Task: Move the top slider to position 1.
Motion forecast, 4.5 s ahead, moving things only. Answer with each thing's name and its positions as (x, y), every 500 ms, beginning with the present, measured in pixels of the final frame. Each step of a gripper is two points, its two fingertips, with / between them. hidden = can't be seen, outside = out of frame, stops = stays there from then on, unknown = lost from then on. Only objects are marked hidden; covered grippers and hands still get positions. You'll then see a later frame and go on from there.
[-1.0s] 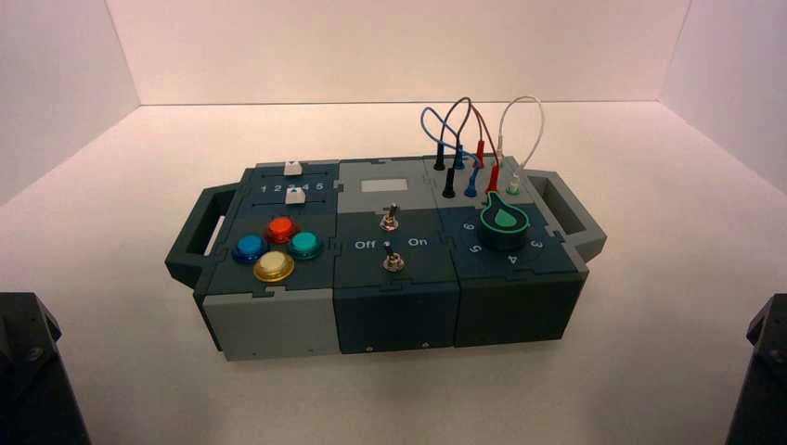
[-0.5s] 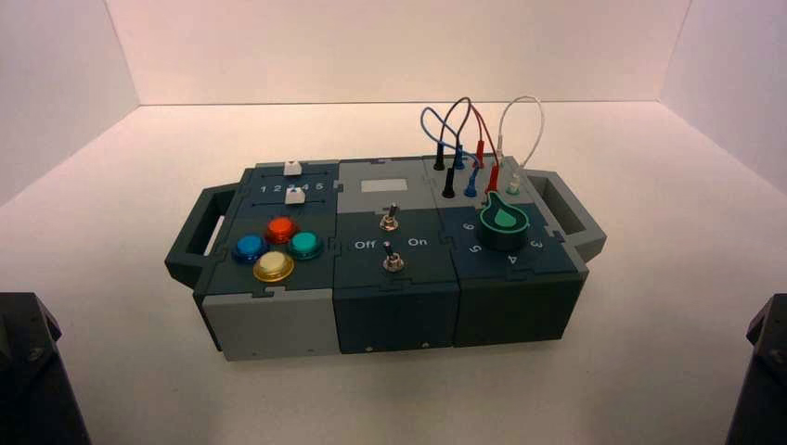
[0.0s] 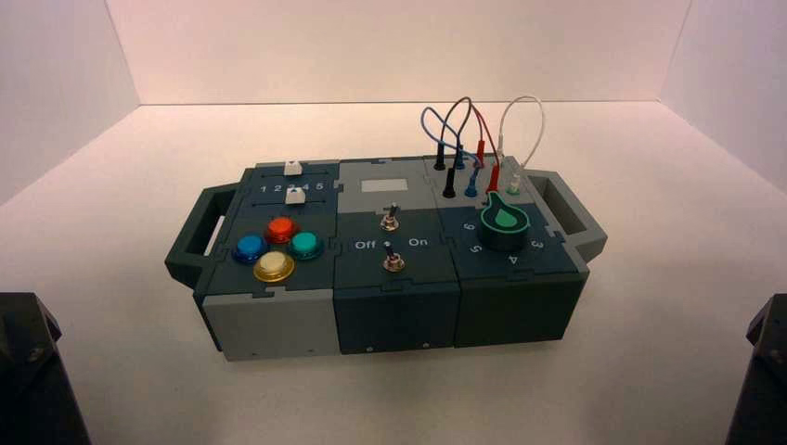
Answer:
white slider knob: (293, 167) (293, 167) (293, 167) (293, 167) (293, 167) (293, 167) (290, 168) (286, 168) (275, 169) (268, 170)
robot's left gripper: outside outside (157, 39)/(157, 39) (163, 59)/(163, 59) (168, 71)/(168, 71) stops
robot's right gripper: outside outside (541, 0)/(541, 0) (432, 49)/(432, 49) (357, 108)/(358, 109) (323, 152)/(324, 152) (307, 167)/(308, 168) (303, 166)/(303, 166) (291, 166)/(291, 166) (278, 168)/(279, 168)

